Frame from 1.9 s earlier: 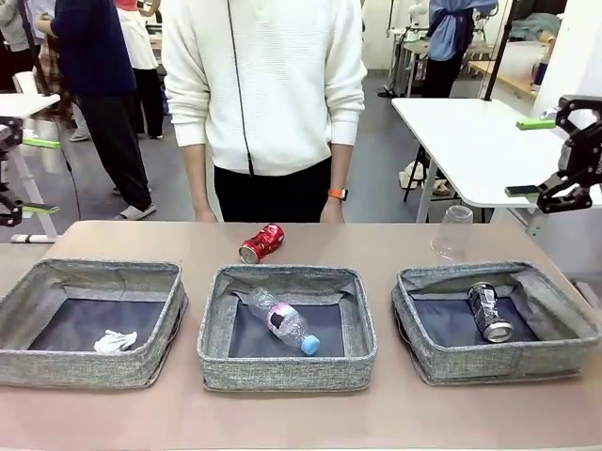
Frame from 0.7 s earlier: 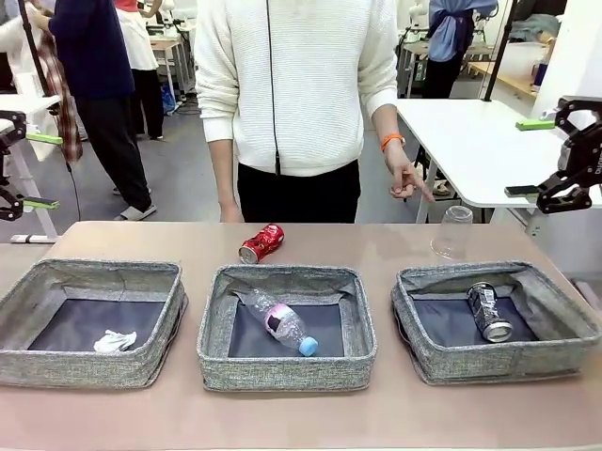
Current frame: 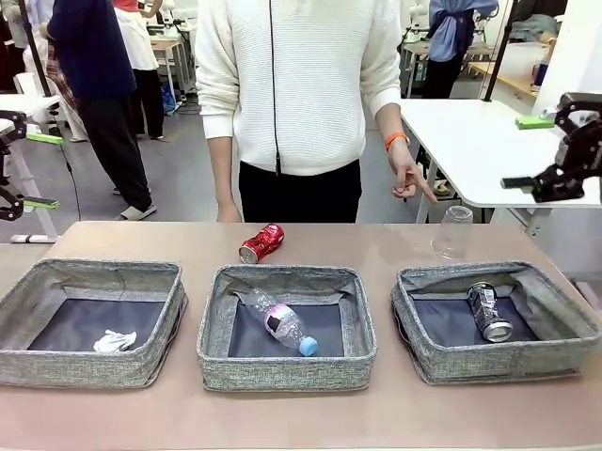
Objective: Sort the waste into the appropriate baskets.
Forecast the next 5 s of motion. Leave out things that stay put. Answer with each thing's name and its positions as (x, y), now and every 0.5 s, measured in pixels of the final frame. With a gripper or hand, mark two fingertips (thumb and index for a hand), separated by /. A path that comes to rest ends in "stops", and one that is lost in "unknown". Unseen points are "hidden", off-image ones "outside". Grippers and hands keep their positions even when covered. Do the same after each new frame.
robot's right gripper: (504, 180)/(517, 124) (492, 155)/(499, 112) (517, 129)/(511, 107) (519, 144)/(505, 130) (504, 188)/(507, 194) (489, 194)/(500, 205) (483, 211)/(495, 227) (481, 209)/(484, 226) (462, 214)/(463, 231) (447, 224)/(449, 241) (446, 231)/(446, 237)

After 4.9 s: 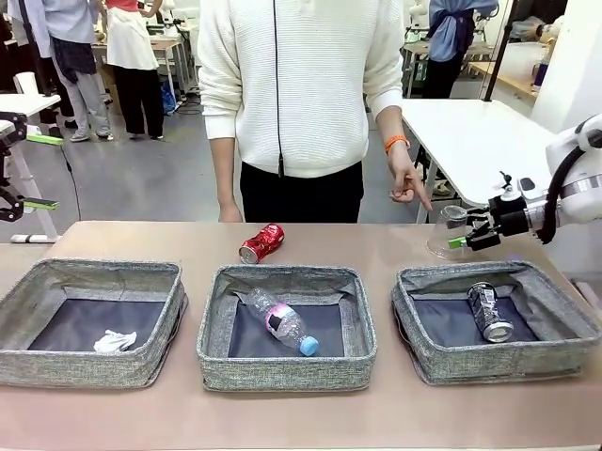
clear plastic cup: (449, 233) (445, 231) (446, 226) (454, 220) (505, 182) (508, 188) (489, 186) (408, 162) (352, 149) (296, 131) (230, 97)
hand on the left: (242, 232)/(233, 247) (241, 232)/(232, 247) (240, 233)/(232, 248) (236, 235)/(228, 250) (222, 235)/(213, 250) (212, 236)/(204, 251) (209, 236)/(200, 251) (221, 236)/(213, 251) (237, 236)/(229, 251) (254, 235)/(246, 250) (258, 234)/(249, 249)
hand on the right: (393, 195)/(431, 210) (391, 196)/(429, 210) (390, 196)/(429, 211) (381, 196)/(414, 211) (355, 208)/(367, 216) (338, 220)/(345, 229) (335, 223)/(342, 235) (342, 227)/(349, 241) (351, 231)/(358, 245) (364, 234)/(369, 249) (367, 236)/(373, 251)
robot's right gripper: (447, 228)/(448, 240) (446, 229)/(447, 236) (447, 227)/(447, 228) (451, 223)/(452, 223) (508, 177)/(508, 177) (500, 200)/(500, 201) (487, 189)/(486, 189) (389, 143)/(388, 143) (371, 145)/(369, 145) (290, 142)/(288, 142) (241, 76)/(237, 74)

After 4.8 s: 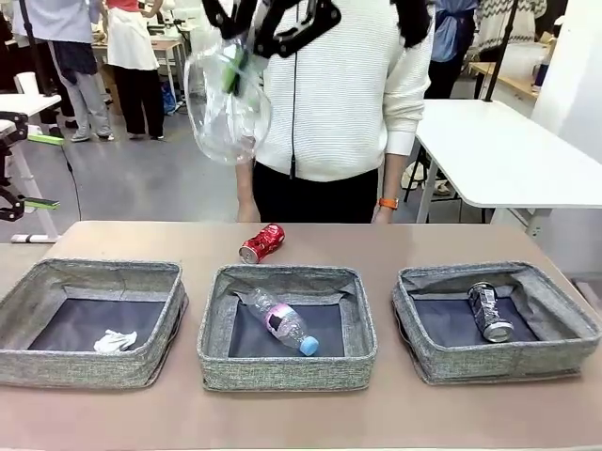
clear plastic cup: (227, 100) (235, 93) (243, 86) (248, 82) (248, 82) (248, 82) (248, 82) (258, 110) (289, 214) (310, 298) (297, 302)
hand on the left: (261, 233)/(252, 248) (253, 234)/(245, 249) (245, 236)/(237, 251) (242, 237)/(234, 252) (245, 236)/(236, 251) (245, 235)/(237, 250) (243, 234)/(235, 249) stops
hand on the right: (371, 236)/(376, 251) (363, 236)/(368, 251) (355, 237)/(360, 252) (350, 236)/(356, 251) (337, 220)/(344, 232) (309, 198)/(316, 213) (296, 196)/(302, 222) stops
robot's right gripper: (238, 91)/(234, 89) (252, 70)/(249, 69) (259, 68)/(256, 67) (259, 68)/(256, 67) (259, 68)/(256, 67) (259, 68)/(256, 67) (259, 68)/(256, 67) (260, 71)/(257, 70) (306, 223)/(303, 223) (310, 294)/(308, 294) (328, 259)/(283, 259)

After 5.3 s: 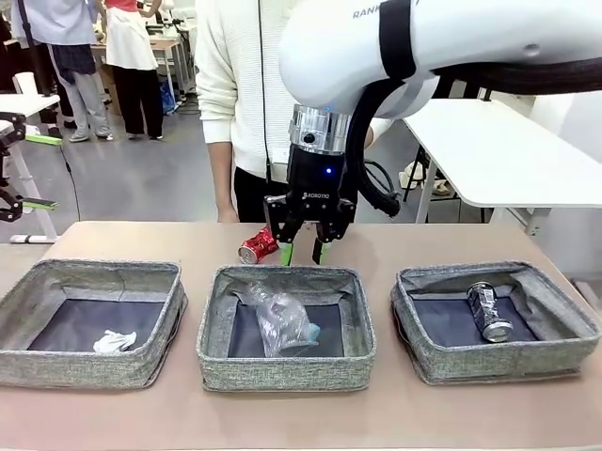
clear plastic cup: (283, 325) (297, 334) (302, 337) stops
hand on the left: (239, 234)/(230, 249) (238, 235)/(229, 250) (229, 236)/(220, 251) (221, 237)/(212, 252) (217, 238)/(209, 253) (220, 238)/(212, 253) (241, 237)/(232, 252) (259, 206)/(257, 225) (267, 188)/(264, 211) stops
hand on the right: (299, 196)/(307, 222) (305, 200)/(313, 222) (322, 217)/(329, 235) (329, 230)/(336, 245) (324, 233)/(331, 248) (328, 232)/(336, 247) (340, 235)/(347, 250) stops
robot's left gripper: (60, 145)/(55, 202) (60, 145)/(55, 202) (60, 145)/(55, 202) (60, 145)/(55, 202) (60, 145)/(55, 202) (60, 145)/(55, 202) (60, 145)/(55, 202) (60, 145)/(55, 202) (60, 145)/(55, 202) (60, 145)/(55, 202) (168, 152)/(144, 186)
robot's right gripper: (321, 256)/(287, 256) (332, 252)/(281, 249) (318, 236)/(277, 207) (408, 203)/(407, 142) (473, 201)/(481, 143) (463, 201)/(472, 142) stops

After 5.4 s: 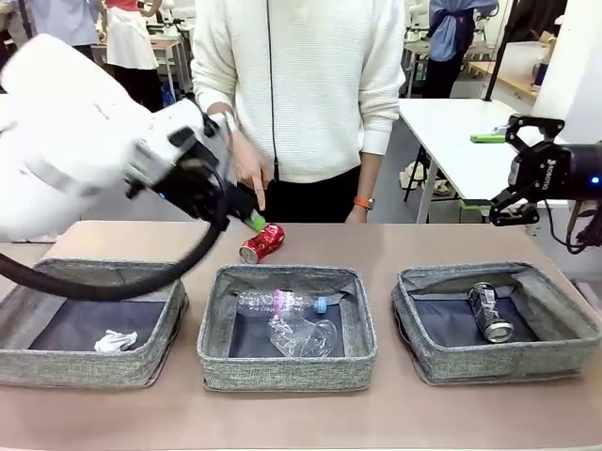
crushed red can: (262, 243) (262, 243) (262, 243) (262, 243) (262, 243) (262, 243) (262, 243) (262, 244) (262, 244) (254, 239) (217, 222)
hand on the left: (266, 188)/(262, 210) (266, 188)/(262, 208) (267, 188)/(264, 208) (267, 188)/(264, 210) (267, 188)/(264, 210) (266, 189)/(263, 210) (265, 190)/(262, 210) (264, 190)/(262, 210) (264, 190)/(261, 210) (256, 193)/(254, 213) (224, 227)/(217, 242)
hand on the right: (343, 236)/(350, 251) (343, 236)/(350, 251) (343, 236)/(350, 251) (343, 236)/(350, 251) (343, 235)/(350, 250) (343, 235)/(349, 250) (342, 235)/(349, 250) (341, 235)/(348, 250) (341, 235)/(348, 250) (340, 235)/(346, 250) (328, 234)/(335, 249)
robot's left gripper: (258, 229)/(227, 224) (258, 231)/(228, 225) (263, 227)/(234, 211) (269, 226)/(240, 212) (272, 237)/(243, 223) (274, 252)/(247, 239) (270, 250)/(257, 244) (265, 246)/(262, 244) (265, 248)/(257, 245) (259, 242)/(250, 239) (223, 228)/(212, 224)

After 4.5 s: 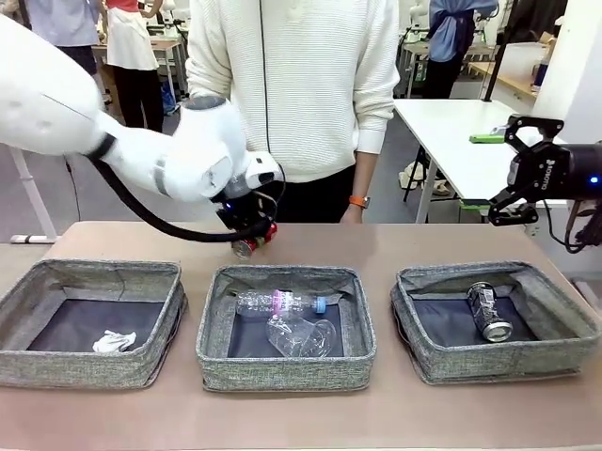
crushed red can: (254, 239) (217, 222) (218, 225) (253, 191) (282, 148) (284, 87) (288, 71) stops
hand on the left: (256, 193)/(254, 213) (224, 227)/(217, 242) (209, 232)/(200, 247) (214, 234)/(206, 249) (224, 235)/(216, 250) (241, 234)/(233, 249) stops
hand on the right: (340, 235)/(346, 250) (328, 234)/(335, 249) (318, 231)/(325, 246) (322, 232)/(328, 247) (328, 234)/(335, 249) (340, 235)/(346, 250) (342, 235)/(349, 250) (341, 235)/(348, 250) (340, 229)/(345, 244) (355, 205)/(361, 218) (384, 207)/(418, 226)
robot's left gripper: (259, 242)/(250, 239) (223, 228)/(212, 224) (223, 232)/(212, 228) (250, 207)/(233, 203) (295, 163)/(275, 157) (297, 99)/(277, 92) (301, 85)/(280, 79) stops

